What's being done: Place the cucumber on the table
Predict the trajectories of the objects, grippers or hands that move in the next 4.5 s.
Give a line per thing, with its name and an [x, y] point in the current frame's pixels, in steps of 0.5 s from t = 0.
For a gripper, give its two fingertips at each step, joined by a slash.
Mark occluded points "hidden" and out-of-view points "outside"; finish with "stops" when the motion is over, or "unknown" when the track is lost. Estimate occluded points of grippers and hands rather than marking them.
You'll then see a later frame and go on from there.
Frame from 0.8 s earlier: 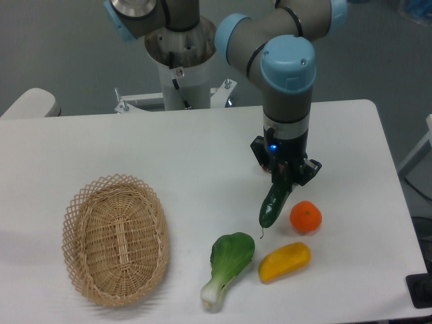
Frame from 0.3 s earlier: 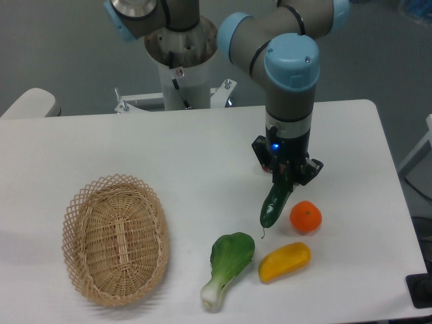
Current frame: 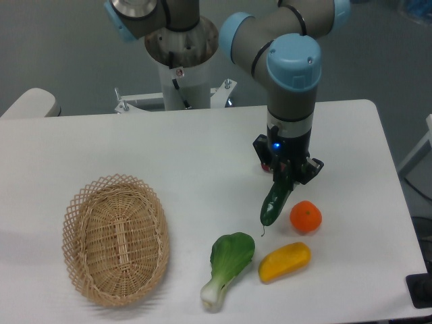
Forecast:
dark green cucumber: [278, 194] [279, 187] [263, 187] [240, 197] [237, 201] [234, 205] stops
gripper: [289, 185]/[281, 181] [291, 180]/[284, 175] [277, 177]/[271, 172] [245, 195]/[241, 189] [239, 196]/[235, 190] [242, 203]/[231, 186] [253, 215]/[232, 187] [277, 224]/[248, 198] [317, 201]/[286, 176] [354, 180]/[325, 154]

